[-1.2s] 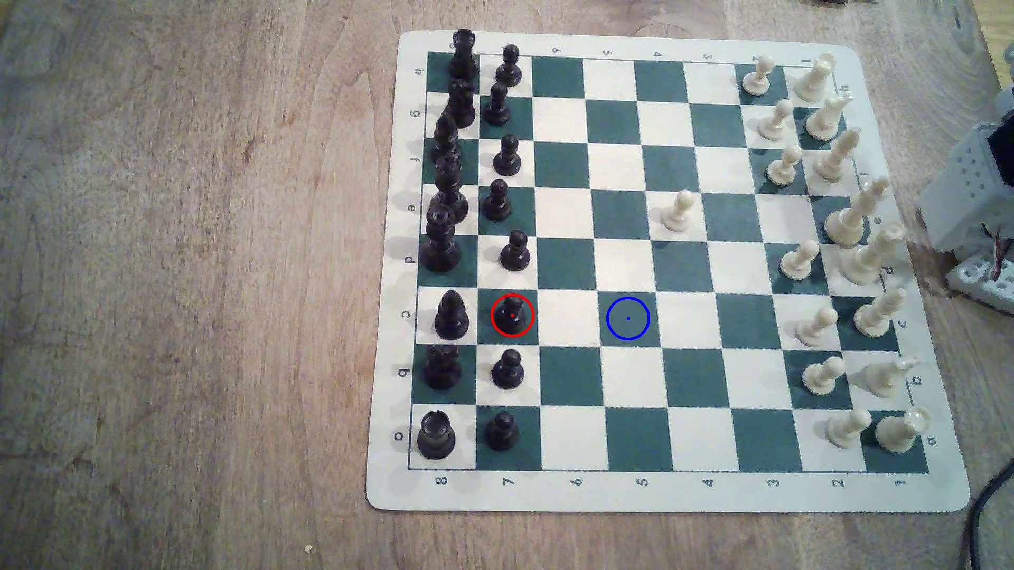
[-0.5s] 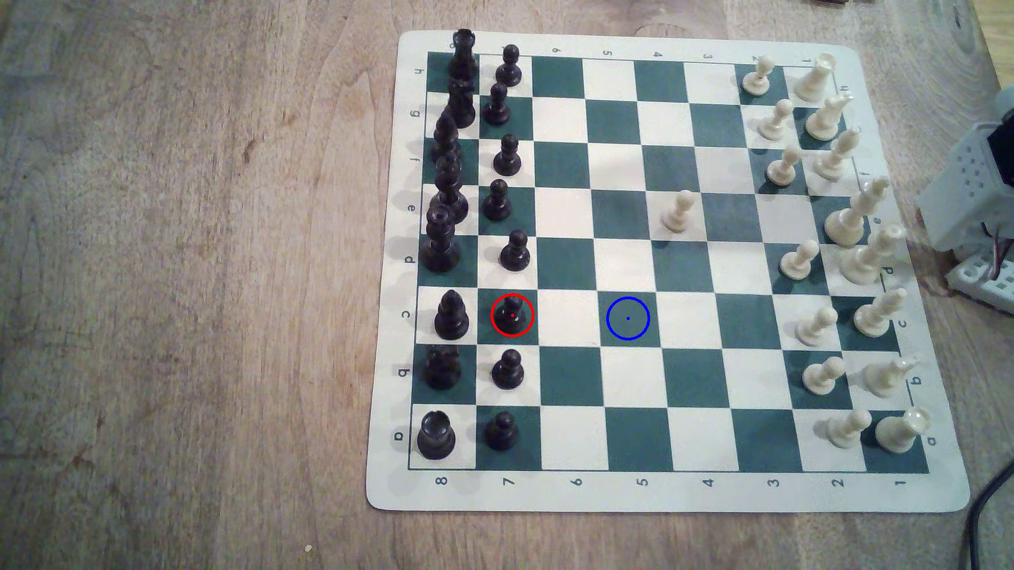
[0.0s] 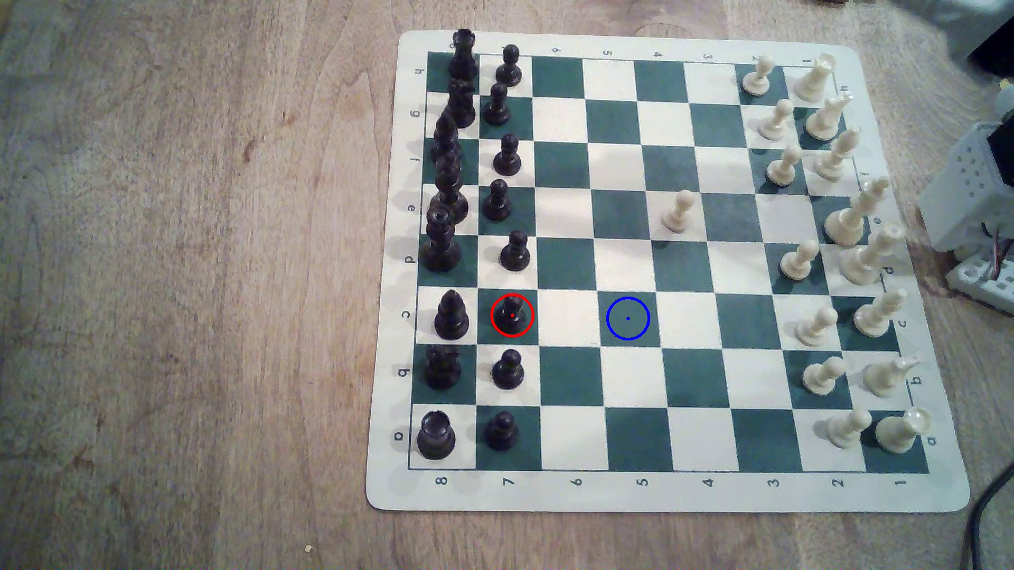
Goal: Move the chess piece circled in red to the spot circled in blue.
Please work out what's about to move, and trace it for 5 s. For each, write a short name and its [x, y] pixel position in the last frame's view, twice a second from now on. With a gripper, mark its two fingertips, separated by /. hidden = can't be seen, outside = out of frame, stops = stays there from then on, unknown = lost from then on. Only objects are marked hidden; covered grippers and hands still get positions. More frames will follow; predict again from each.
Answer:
black pawn: [512, 313] [512, 313] [512, 313] [512, 313] [512, 313] [512, 313] [512, 313] [512, 313] [511, 307] [542, 282] [610, 271]
gripper: outside [665, 211]/[664, 211] [572, 269]/[570, 249] [507, 300]/[506, 277] [508, 296]/[509, 275] [517, 313]/[518, 291] [518, 316]/[519, 295] [519, 316]/[519, 301] [519, 315]/[519, 306] [532, 261]/[532, 252] [648, 266]/[646, 256]

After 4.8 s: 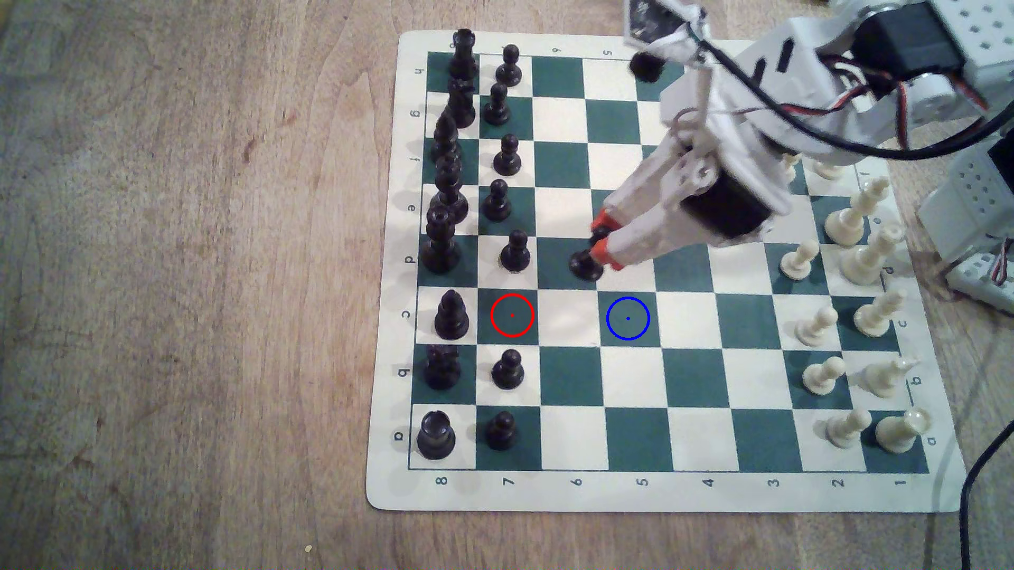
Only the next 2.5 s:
black pawn: [589, 258] [640, 290] [650, 312] [631, 315] stops
gripper: [605, 254]/[603, 244] [668, 293]/[666, 284] [660, 322]/[658, 313] [636, 320]/[635, 311] [630, 321]/[627, 302] [654, 330]/[648, 299]

